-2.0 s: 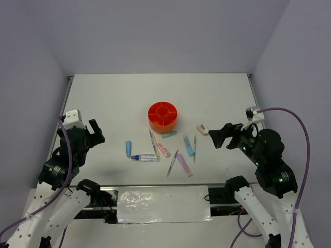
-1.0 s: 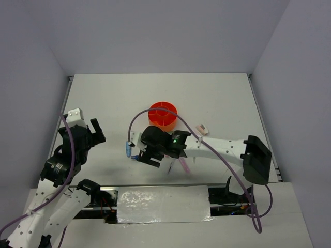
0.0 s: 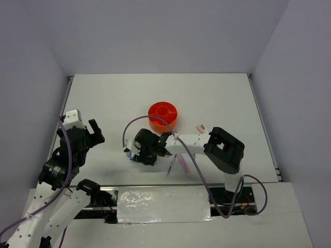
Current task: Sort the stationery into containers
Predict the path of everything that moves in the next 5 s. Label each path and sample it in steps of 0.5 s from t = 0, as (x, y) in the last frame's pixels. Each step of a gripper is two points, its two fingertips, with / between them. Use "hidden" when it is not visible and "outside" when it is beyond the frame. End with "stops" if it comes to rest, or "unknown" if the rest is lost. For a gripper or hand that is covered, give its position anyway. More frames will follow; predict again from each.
clear spray bottle with blue cap: (143, 159) (142, 163) (142, 140) (145, 136) (141, 134) (137, 125) (140, 101) (151, 96) (153, 100) (153, 103) hidden
robot's left gripper: (79, 134)/(99, 129) (79, 134)/(99, 129) (111, 122)/(125, 126) (132, 122)/(140, 129) (144, 131)/(146, 133) (136, 118)/(140, 119) (139, 93)/(143, 94) (149, 88)/(153, 88) (151, 92)/(155, 92) (148, 95)/(158, 97) (138, 95)/(154, 95)
robot's right gripper: (145, 165)/(146, 158) (144, 168)/(145, 162) (142, 144)/(147, 139) (144, 144)/(149, 139) (141, 144)/(145, 138) (150, 144)/(164, 130) (184, 141)/(198, 132) (187, 144)/(201, 135) (182, 146)/(196, 137) (183, 147)/(196, 137) (181, 145)/(197, 140)

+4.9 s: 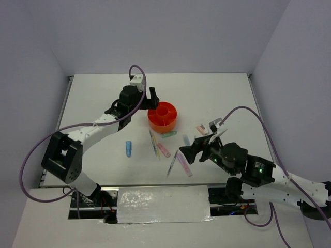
clear green pen: (195, 149) (195, 149) (195, 149) (196, 149) (197, 149) (177, 147) (169, 147) (170, 143) (167, 127) (158, 104) (160, 98)
robot's left gripper: (143, 97)/(158, 99) (114, 103)/(132, 100) (105, 130)/(123, 132) (108, 131)/(126, 133) (110, 131)/(127, 133) (153, 132)/(163, 137) (168, 136)/(177, 143) (168, 138)/(170, 139) (169, 127)/(170, 128) (156, 95)/(158, 96) (160, 93)/(162, 94)
robot's right gripper: (180, 147)/(195, 139) (191, 143)/(202, 143) (197, 145)/(202, 145) (194, 146)/(198, 146) (196, 146)/(197, 146) (173, 141)/(173, 140) (166, 146)/(167, 146) (170, 144)/(170, 144) (169, 148)/(181, 137) (186, 141)/(202, 134) (187, 144)/(203, 137)

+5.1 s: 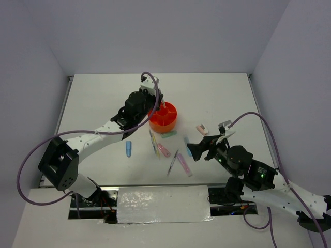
clear green pen: (161, 98) hidden (162, 107) stops
clear grey pen: (173, 163) (173, 163) (173, 163) (173, 163) hidden hidden hidden (170, 146) (169, 151) (167, 144) (163, 117)
robot's left gripper: (160, 93)/(162, 94) (153, 96)/(167, 101) (135, 90)/(154, 90) (104, 120)/(124, 122) (113, 135)/(131, 140) (113, 132)/(130, 136) (120, 132)/(136, 136) (148, 127)/(158, 132) (161, 135)/(170, 140) (167, 137)/(168, 138) (160, 103)/(162, 103)
robot's right gripper: (187, 144)/(203, 137) (184, 145)/(200, 139) (177, 146)/(192, 144) (166, 158)/(171, 159) (169, 163)/(175, 164) (170, 162)/(173, 163) (173, 162)/(174, 162) (172, 152)/(172, 152) (167, 149)/(168, 149) (166, 150)/(167, 149) (180, 147)/(194, 140)

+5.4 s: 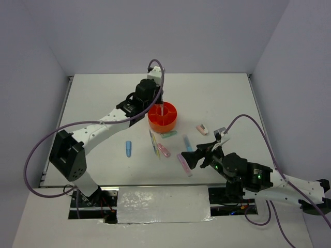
clear grey pen: (161, 96) (165, 112) stops
clear blue pen: (153, 142) (153, 142) hidden (153, 142) (152, 143) (152, 143) hidden (143, 142) (144, 149) (145, 133) (151, 110)
robot's left gripper: (160, 90)/(162, 91) (153, 98)/(170, 102) (116, 99)/(136, 99) (100, 129)/(120, 130) (100, 128)/(119, 129) (101, 128)/(120, 130) (101, 129)/(120, 129) (124, 141)/(139, 142) (135, 140)/(145, 141) (143, 137)/(144, 138) (150, 96)/(152, 97)
robot's right gripper: (182, 152)/(196, 145) (179, 154)/(194, 147) (158, 155)/(168, 150) (149, 148)/(155, 146) (148, 148)/(153, 145) (148, 147)/(152, 145) (147, 149)/(147, 149) (148, 149)/(148, 149) (147, 154)/(147, 154) (145, 159)/(157, 147) (181, 147)/(194, 141)

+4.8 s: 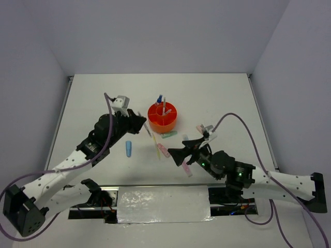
clear blue pen: (145, 125) (160, 91) (162, 100) hidden (162, 106) stops
yellow pen: (156, 146) (156, 146) (156, 146) (156, 146) hidden hidden hidden hidden hidden (145, 142) (144, 146)
robot's left gripper: (144, 117)/(145, 117) (160, 84)/(162, 85) (162, 92)/(164, 93) (148, 93)/(165, 98) (106, 105)/(126, 104) (88, 129)/(108, 129) (91, 130)/(111, 130) (91, 130)/(111, 130) (101, 135)/(119, 134) (130, 143)/(142, 142) (140, 142)/(146, 141)
robot's right gripper: (168, 149)/(182, 142) (185, 151)/(199, 146) (184, 153)/(198, 147) (175, 154)/(190, 147) (149, 152)/(156, 148) (150, 149)/(157, 146) (151, 152)/(157, 149) (153, 151)/(157, 150) (151, 157)/(152, 156) (150, 150)/(150, 150) (148, 155)/(148, 154)

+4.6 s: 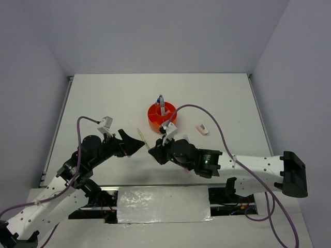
yellow pen: (145, 142) (143, 146) (146, 134) (155, 107) (160, 98) hidden (159, 109) stops
short pink correction tape: hidden hidden (163, 150) (163, 150) (163, 150) (163, 150) (163, 150) hidden hidden (151, 158) (153, 155)
robot's left gripper: (133, 143)/(144, 142) (140, 141)/(146, 141) (145, 135)/(145, 135) (157, 90)/(158, 91) (162, 87)/(163, 88) (154, 93)/(169, 99) (135, 87)/(153, 89) (101, 130)/(120, 132) (104, 134)/(122, 136) (113, 137)/(129, 138) (142, 146)/(152, 144)
robot's right gripper: (149, 150)/(150, 150) (148, 155)/(148, 154) (150, 159)/(164, 146) (182, 148)/(197, 141) (184, 151)/(199, 144) (183, 152)/(198, 145) (176, 154)/(193, 147) (161, 158)/(174, 149) (157, 156)/(164, 150) (154, 162)/(157, 159) (155, 154)/(158, 151)

